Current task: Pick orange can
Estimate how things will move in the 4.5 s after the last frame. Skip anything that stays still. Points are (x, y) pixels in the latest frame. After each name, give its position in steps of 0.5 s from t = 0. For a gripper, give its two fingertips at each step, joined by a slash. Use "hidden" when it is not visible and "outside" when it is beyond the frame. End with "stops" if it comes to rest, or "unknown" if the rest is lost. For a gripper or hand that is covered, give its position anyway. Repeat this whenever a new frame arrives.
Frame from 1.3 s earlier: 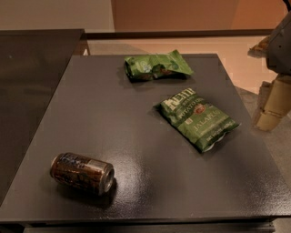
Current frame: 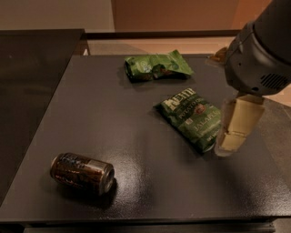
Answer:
orange soda can: (82, 174) (82, 174) (82, 174) (82, 174) (82, 174) (82, 174) (80, 171) (76, 163) (76, 141) (78, 113)
robot gripper with tan fingers: (222, 154)/(207, 61) (180, 171)/(167, 79) (141, 188)/(136, 96) (109, 204)/(112, 115) (92, 217)/(98, 133) (87, 216)/(94, 136) (87, 195)/(92, 160) (85, 184)/(90, 151) (87, 161)/(90, 129) (92, 132)/(92, 100)

